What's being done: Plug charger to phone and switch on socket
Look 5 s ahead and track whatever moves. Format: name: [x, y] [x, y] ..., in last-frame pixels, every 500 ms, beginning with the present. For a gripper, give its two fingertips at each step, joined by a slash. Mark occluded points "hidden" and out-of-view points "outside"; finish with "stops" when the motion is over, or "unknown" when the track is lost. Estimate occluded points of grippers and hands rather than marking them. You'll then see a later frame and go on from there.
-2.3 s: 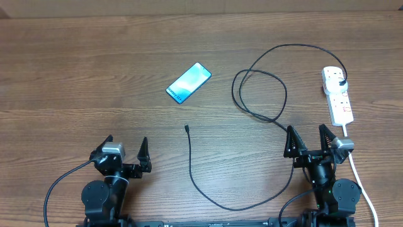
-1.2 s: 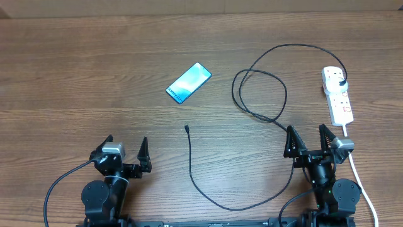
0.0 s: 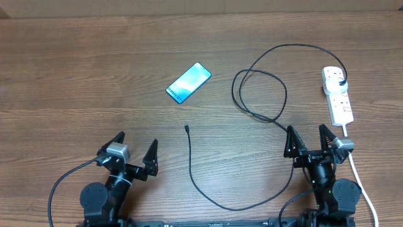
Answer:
blue-screen smartphone: [189, 83] [189, 83] [189, 83] [189, 83] [189, 83] [189, 83] [189, 83] [188, 83] [186, 86] [183, 90] [182, 90]
robot's left gripper: [124, 134]/[155, 141] [124, 110]/[156, 117] [161, 78]/[186, 93] [171, 70]/[194, 83] [175, 58]/[197, 72] [182, 71]/[201, 87] [180, 74]/[199, 89] [179, 76]/[197, 90] [178, 79]/[193, 91] [174, 84]/[190, 94] [173, 90]/[191, 95]

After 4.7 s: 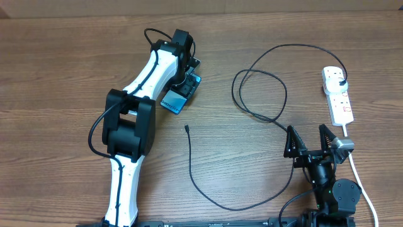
blue-screen smartphone: [181, 93] [183, 89] [184, 95] [200, 91] [199, 90] [193, 90] [187, 90] [189, 90] [190, 89] [189, 88] [193, 90]
robot's left gripper: [172, 88]/[189, 96] [174, 86]/[194, 89] [175, 96]/[195, 95] [195, 94]/[212, 83] [198, 96]/[212, 80] [188, 96]/[202, 79] [182, 98]/[197, 82] [185, 99]/[200, 83] [186, 99]/[200, 82] [186, 98]/[199, 81] [190, 98]/[204, 81]
robot's right gripper: [291, 127]/[320, 126] [291, 127]/[320, 126] [291, 127]/[320, 126] [270, 142]/[293, 129] [255, 170]/[261, 154] [257, 168]/[259, 158] [261, 155]/[264, 151] [268, 135]/[276, 140] [221, 112]/[242, 118] [193, 91]/[215, 98] [194, 92]/[213, 97]

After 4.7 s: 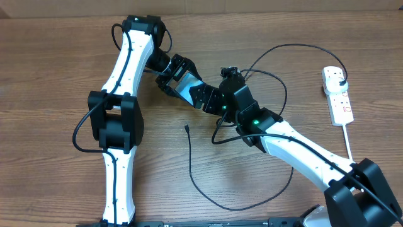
blue-screen smartphone: [189, 88] [196, 92] [204, 96] [215, 97] [236, 88] [249, 78] [242, 78] [235, 74] [228, 70] [223, 68] [215, 72]
robot's left gripper: [186, 97]/[199, 80] [196, 100]/[210, 83] [198, 100]/[212, 83] [194, 95]/[213, 72] [181, 94]/[204, 79] [180, 82]/[207, 75] [186, 95]/[209, 99] [192, 78]/[203, 82] [211, 84]/[219, 82] [208, 74]/[208, 58] [211, 73]/[206, 53]
robot's right gripper: [193, 90]/[213, 96] [197, 91]/[213, 96] [207, 92]/[211, 93] [219, 96]/[219, 96] [240, 82]/[240, 83] [256, 77]/[256, 77] [253, 78]/[253, 78] [250, 71]/[250, 71] [237, 68]/[237, 68] [230, 66]/[230, 66] [223, 70]/[223, 70]

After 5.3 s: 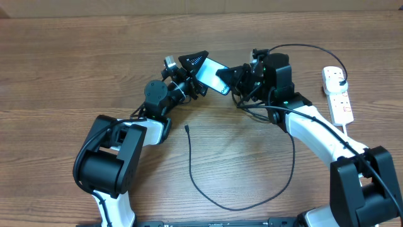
blue-screen smartphone: [213, 75] [209, 76] [206, 73] [204, 75] [183, 75] [191, 67] [197, 64] stops
robot's left gripper: [212, 71]/[208, 53] [212, 69]/[210, 60] [212, 65]/[211, 64] [207, 68]/[206, 67] [186, 70]/[186, 69] [199, 62]/[199, 61] [206, 65]/[206, 64] [205, 58]/[205, 57] stops
robot's right gripper: [219, 74]/[219, 74] [216, 75]/[216, 75] [215, 73]/[215, 73] [228, 60]/[235, 80] [238, 79]/[252, 97] [246, 94]/[265, 110] [232, 111]/[256, 118] [191, 124]/[211, 118] [186, 130]/[202, 124] [184, 136]/[197, 131] [184, 135]/[191, 132]

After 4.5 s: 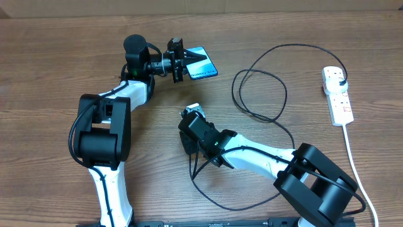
blue-screen smartphone: [200, 63] [200, 63] [200, 64] [200, 66] [200, 65] [196, 64] [191, 62] stops
robot's left gripper: [206, 59]/[206, 59] [206, 59]/[206, 58] [206, 59]/[206, 58] [206, 62]/[206, 61] [207, 61]/[207, 60] [196, 57]/[196, 56] stops
robot's right gripper: [184, 136]/[196, 131] [184, 134]/[191, 132] [191, 135]/[191, 135] [214, 121]/[214, 121] [221, 119]/[223, 119] [204, 124]/[219, 122] [205, 122]/[216, 121] [207, 121]/[216, 121] [207, 121]/[213, 121] [209, 121]/[210, 121] [209, 126]/[209, 126]

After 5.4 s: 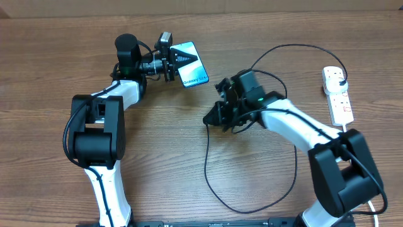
blue-screen smartphone: [190, 64] [193, 68] [200, 70] [204, 68] [204, 68] [204, 68] [205, 68] stops
black charger cable plug: [206, 121] [212, 115] [214, 110] [213, 107] [212, 101] [212, 97] [212, 97] [212, 96] [212, 94] [215, 93] [215, 93]
robot's left gripper: [196, 59]/[196, 59] [198, 63]/[198, 62] [211, 67]/[211, 66] [212, 63]/[212, 63] [212, 63]/[213, 62] [213, 63]/[213, 63] [214, 63]/[214, 63] stops
robot's right gripper: [206, 120]/[206, 120] [216, 115]/[216, 115] [214, 112]/[214, 112] [214, 107]/[214, 107] [213, 102]/[213, 102] [212, 98]/[212, 98] [212, 98]/[212, 98] [212, 97]/[212, 97] [212, 95]/[212, 95] [216, 94]/[216, 94] [216, 94]/[216, 94]

